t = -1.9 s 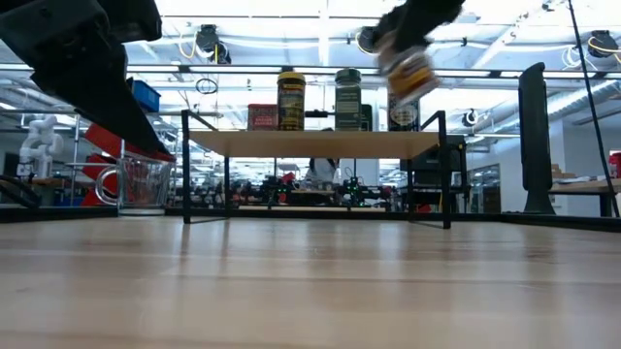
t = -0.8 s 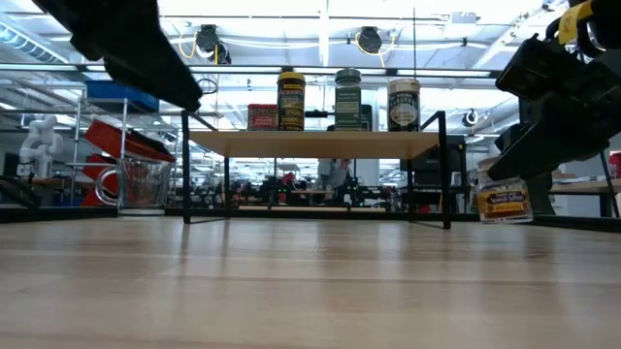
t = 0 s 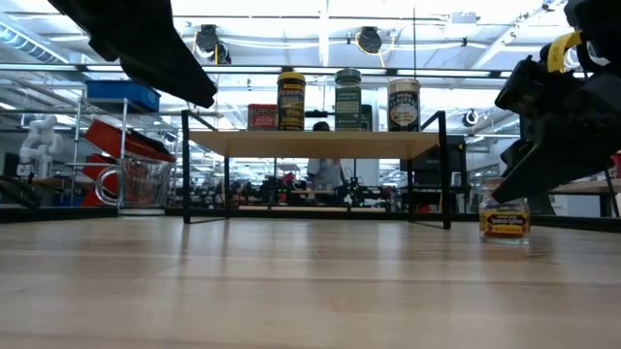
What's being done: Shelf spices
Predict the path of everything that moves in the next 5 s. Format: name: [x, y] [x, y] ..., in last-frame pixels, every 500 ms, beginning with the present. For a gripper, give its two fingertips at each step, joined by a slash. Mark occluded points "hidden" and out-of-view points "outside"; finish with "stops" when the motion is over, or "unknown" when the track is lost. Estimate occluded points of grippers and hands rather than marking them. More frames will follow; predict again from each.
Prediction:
onion seasoning can with yellow lid: [291, 104] [291, 104] [291, 104] [291, 104] [291, 104] [291, 104] [291, 104] [291, 104] [291, 104] [294, 94] [297, 70]
robot's left gripper: [213, 103]/[214, 94] [223, 106]/[223, 101] [240, 99]/[240, 95] [239, 35]/[241, 21] [259, 13]/[265, 2] [274, 48]/[281, 36] [287, 70]/[297, 62] [289, 86]/[299, 80] [293, 84]/[303, 78] [294, 84]/[303, 79] [298, 65]/[304, 57]
robot's right gripper: [492, 200]/[481, 207] [491, 203]/[480, 207] [473, 155]/[465, 160] [427, 75]/[428, 94] [426, 94]/[426, 108] [426, 96]/[426, 111] [426, 91]/[426, 107] stops

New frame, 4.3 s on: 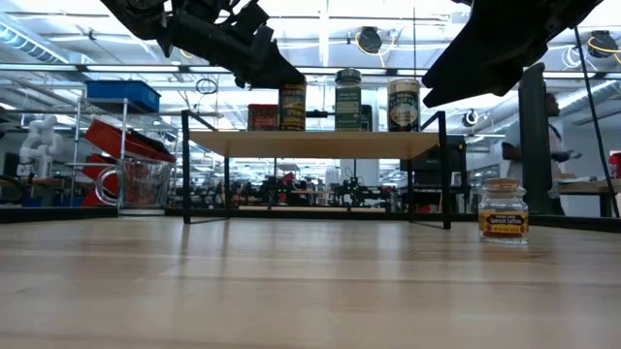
onion seasoning can with yellow lid: [292, 104] [296, 79] [300, 55] [311, 40] [358, 65] [408, 109] [430, 129] [433, 142] [424, 150] [336, 142] [248, 134]
robot's left gripper: [294, 85]/[303, 79] [297, 81]/[304, 74] [299, 37]/[303, 23] [313, 5]/outside [356, 39]/[361, 17] [415, 79]/[427, 62] [436, 99]/[451, 86] [454, 67]/[470, 46] [432, 105]/[442, 91] [344, 86]/[341, 72] [245, 122]/[237, 118]
robot's right gripper: [426, 86]/[425, 104] [426, 86]/[425, 104] [426, 86]/[426, 104] outside/[461, 26] outside/[527, 28] outside/[524, 46] [556, 48]/[533, 82] [526, 33]/[508, 68] [526, 70]/[508, 95] [525, 67]/[507, 92] [523, 62]/[504, 89]

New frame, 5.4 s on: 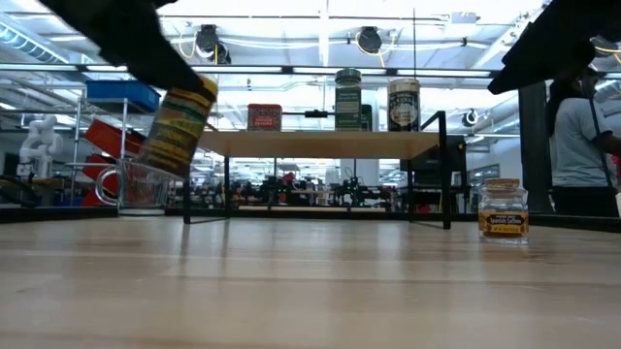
onion seasoning can with yellow lid: [178, 128] [164, 151] [156, 167] [148, 177] [143, 178] [150, 179] stops
robot's left gripper: [204, 96]/[201, 86] [187, 115]/[184, 108] [178, 138]/[174, 134] [176, 140]/[169, 135] [173, 138]/[164, 131] [175, 137]/[166, 128] [193, 99]/[186, 86] [209, 53]/[208, 30] [210, 54]/[209, 31] stops
robot's right gripper: [505, 67]/[491, 91] [479, 55]/[468, 79] [472, 54]/[462, 78] [472, 54]/[462, 78] [472, 53]/[462, 78] [472, 53]/[462, 78] [470, 54]/[460, 77] [427, 12]/[431, 25] [422, 14]/[431, 28] [393, 50]/[403, 62] [385, 71]/[393, 81]

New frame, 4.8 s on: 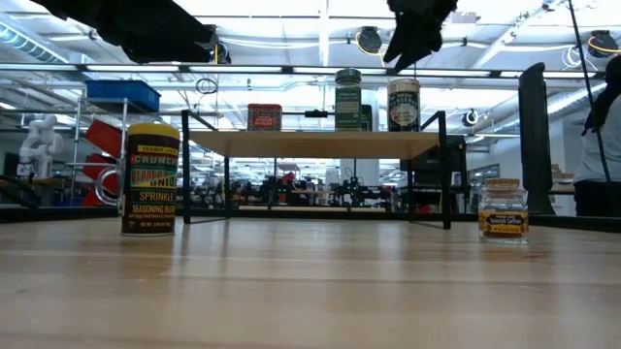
Japanese seasoning jar with white lid: [404, 107] [404, 107] [404, 107] [404, 107] [406, 99] [409, 92] [401, 53] [340, 9] [270, 75] [229, 139] [219, 147]
robot's left gripper: [212, 55]/[211, 36] [212, 55]/[211, 36] [212, 55]/[211, 36] [212, 55]/[211, 36] [212, 55]/[211, 36] [212, 55]/[211, 36] [212, 55]/[211, 36] [205, 14]/outside outside outside outside
robot's right gripper: [386, 62]/[395, 72] [384, 80]/[390, 87] [396, 89]/[402, 97] [397, 95]/[402, 102] [400, 105]/[404, 111] [406, 95]/[409, 102] [394, 34]/[396, 53] outside/[352, 2] [264, 46]/[266, 70] [227, 122]/[233, 134] [217, 126]/[224, 137]

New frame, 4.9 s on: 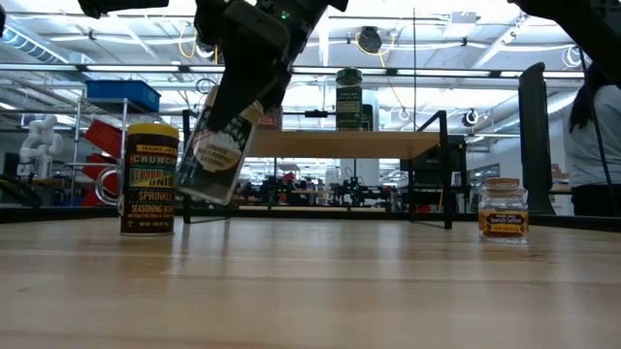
Japanese seasoning jar with white lid: [219, 145] [219, 153] [219, 162] [217, 174] [217, 179] stops
robot's left gripper: outside outside outside outside outside outside outside outside outside outside [236, 10]/outside
robot's right gripper: [216, 125]/[224, 136] [216, 133]/[223, 142] [216, 137]/[223, 147] [214, 149]/[222, 157] [212, 118]/[221, 131] [300, 13]/[299, 35] outside [366, 17]/[367, 31] [384, 25]/[381, 44] [386, 53]/[389, 71] [353, 74]/[359, 88]

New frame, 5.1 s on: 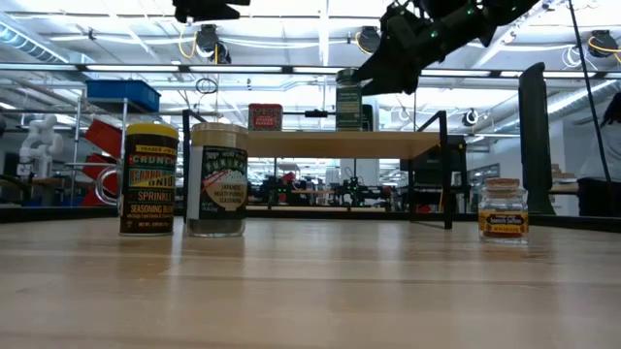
green oregano bottle: [349, 102] [348, 103] [348, 103] [376, 101] [404, 98] [427, 119] [440, 161] [446, 177] [448, 186] stops
robot's left gripper: [241, 15]/[251, 3] [257, 31]/[266, 20] [257, 31]/[266, 20] [258, 31]/[267, 17] [262, 24]/[269, 8] [265, 6]/outside [268, 9]/outside [278, 24]/[286, 8] [279, 21]/[287, 4] [306, 12]/outside [336, 64]/[343, 57]
robot's right gripper: [352, 79]/[358, 93] [340, 99]/[347, 110] [337, 92]/[342, 103] [340, 84]/[343, 92] [384, 40]/[379, 60] [406, 107]/[402, 122] [427, 155]/[422, 164] [428, 172]/[424, 180] [427, 178]/[423, 189] [432, 138]/[427, 153] [448, 112]/[440, 133]

